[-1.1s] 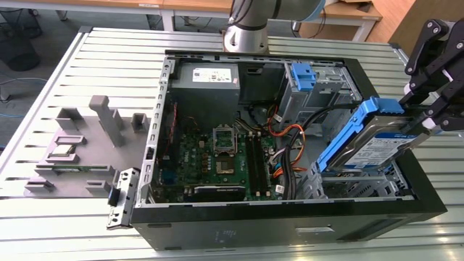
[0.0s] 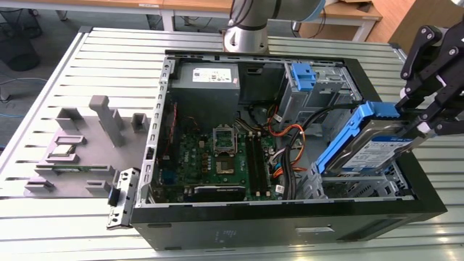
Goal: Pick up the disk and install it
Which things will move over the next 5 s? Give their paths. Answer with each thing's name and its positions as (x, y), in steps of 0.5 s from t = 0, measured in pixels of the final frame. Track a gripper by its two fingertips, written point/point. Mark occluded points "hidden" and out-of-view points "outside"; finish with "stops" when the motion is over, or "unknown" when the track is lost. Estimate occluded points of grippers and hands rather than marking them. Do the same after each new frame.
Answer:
hard disk in blue caddy: (370, 144) (367, 147) (364, 149) (361, 153) (358, 156) (355, 159) (352, 162) (348, 168) (342, 173) (337, 179) (334, 183)
gripper: (393, 116)/(402, 133) (390, 119)/(398, 136) (385, 123)/(393, 139) (381, 127)/(388, 143) (377, 131)/(384, 147) (373, 135)/(380, 150) (373, 135)/(380, 151) (372, 131)/(382, 154) (370, 132)/(380, 156) (367, 134)/(377, 158) (364, 137)/(374, 160)

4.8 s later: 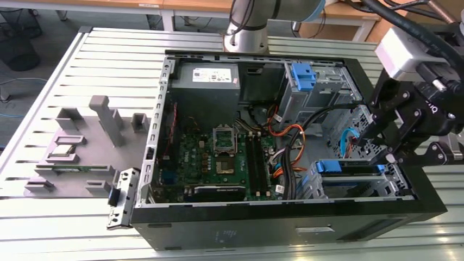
gripper: (365, 136)/(375, 160) (364, 137)/(374, 161) (364, 138)/(374, 162) (363, 140)/(373, 163) (359, 142)/(369, 166) (358, 141)/(368, 165) (358, 141)/(367, 164) (357, 140)/(367, 163) (357, 139)/(366, 162) (356, 138)/(365, 160) (355, 136)/(364, 158)

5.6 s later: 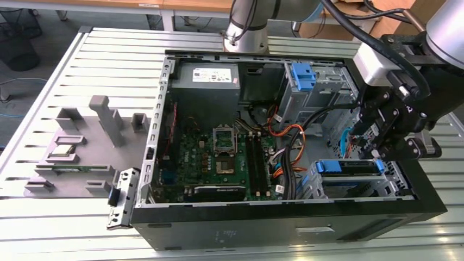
gripper: (354, 133)/(362, 155) (355, 132)/(364, 153) (357, 131)/(366, 152) (358, 132)/(367, 153) (357, 134)/(366, 155) (357, 134)/(365, 156) (356, 135)/(365, 156) (357, 139)/(363, 152) (359, 144)/(360, 148) stops

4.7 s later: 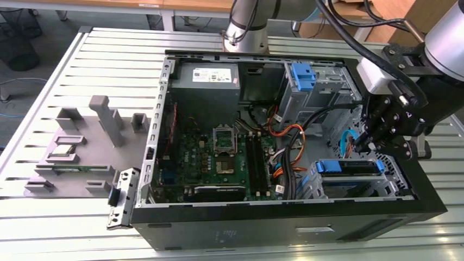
gripper: (359, 144)/(360, 148) (357, 145)/(359, 148) (358, 147)/(359, 150) (359, 150)/(361, 154) (360, 152)/(361, 155) (360, 153)/(362, 156) (360, 154)/(362, 157) (361, 154)/(363, 158) (361, 155)/(362, 158) stops

